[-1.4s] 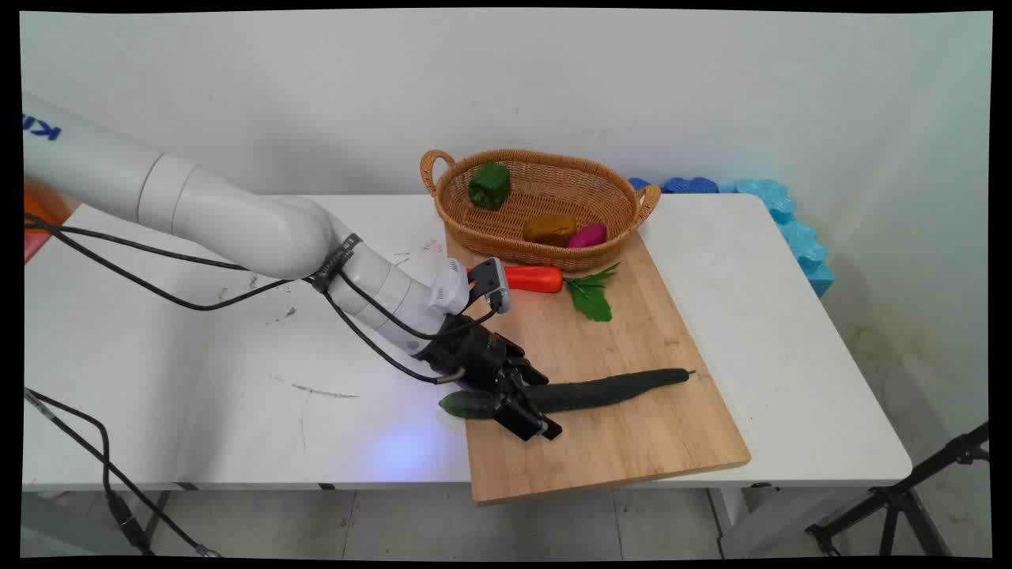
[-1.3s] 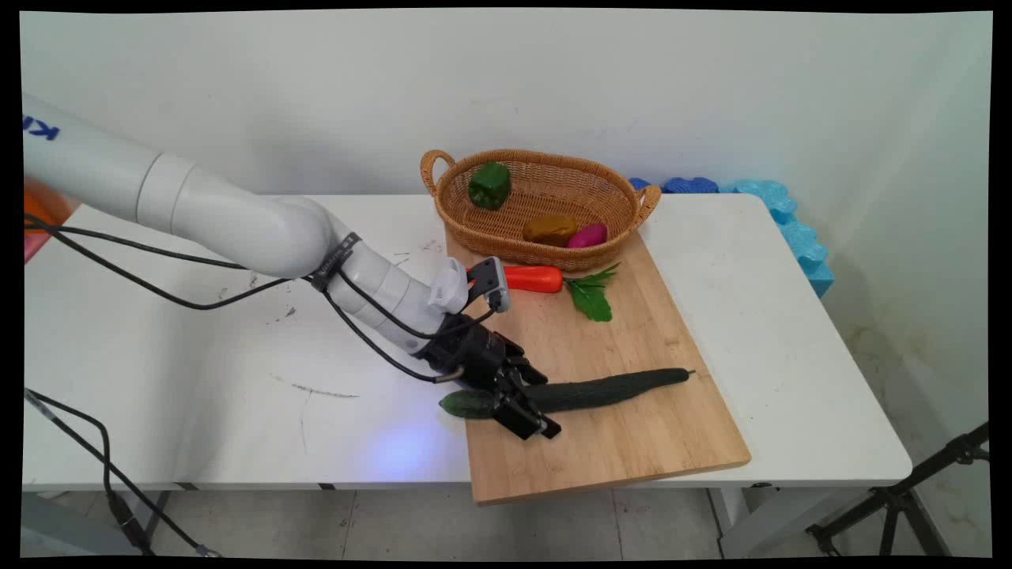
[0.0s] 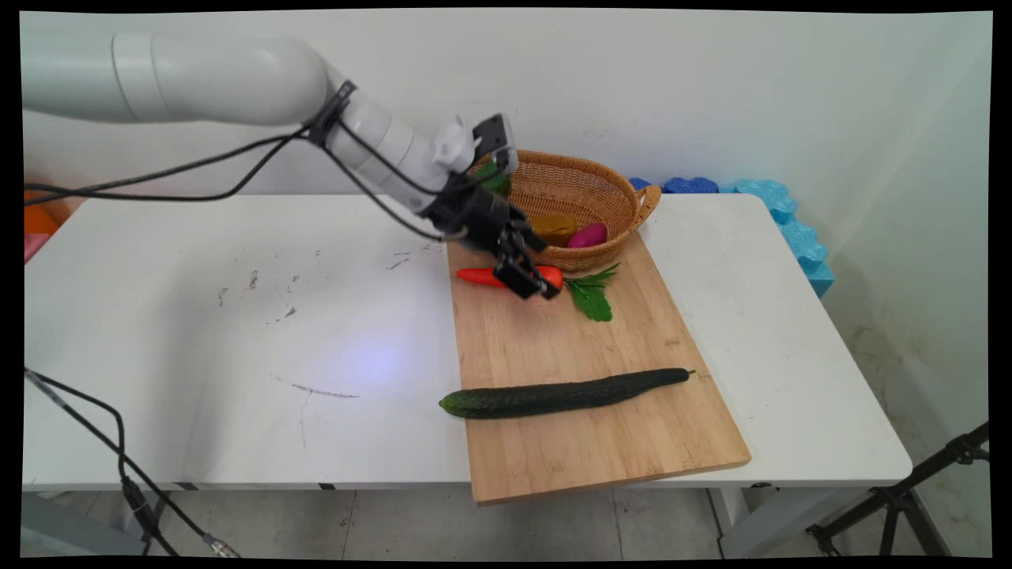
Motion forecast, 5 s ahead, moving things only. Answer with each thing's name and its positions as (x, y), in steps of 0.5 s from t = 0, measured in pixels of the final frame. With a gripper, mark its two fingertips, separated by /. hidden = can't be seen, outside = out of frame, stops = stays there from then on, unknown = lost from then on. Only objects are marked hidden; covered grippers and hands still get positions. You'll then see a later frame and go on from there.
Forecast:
yellow-brown potato: (550, 229) (550, 229) (550, 229) (550, 229) (550, 229) (550, 228) (550, 223) (551, 206) (556, 205) (561, 235) (570, 272)
black two-finger gripper: (552, 294)/(542, 247) (546, 249)/(540, 202) (549, 240)/(546, 193) (558, 243)/(551, 198) (560, 245)/(553, 207) (558, 242)/(553, 216) (559, 238)/(554, 214) (562, 222)/(557, 198) (565, 222)/(560, 196) (569, 256)/(563, 225) (577, 293)/(570, 260)

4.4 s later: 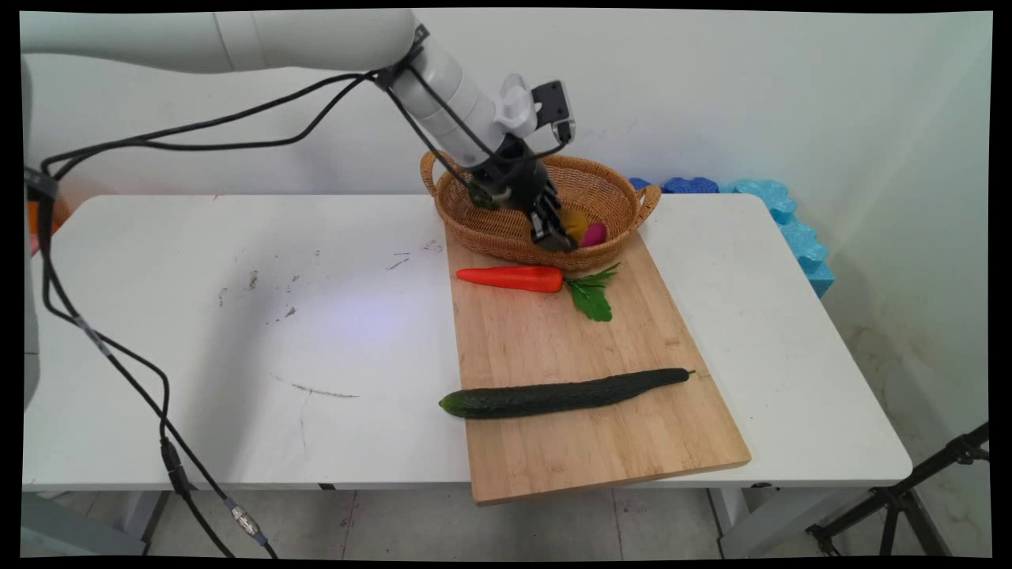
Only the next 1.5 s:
yellow-brown potato: (560, 228) (568, 266) (576, 296) (581, 313)
black two-finger gripper: (568, 248)/(561, 218) (575, 287)/(568, 253) (585, 318)/(577, 284) (593, 332)/(584, 302)

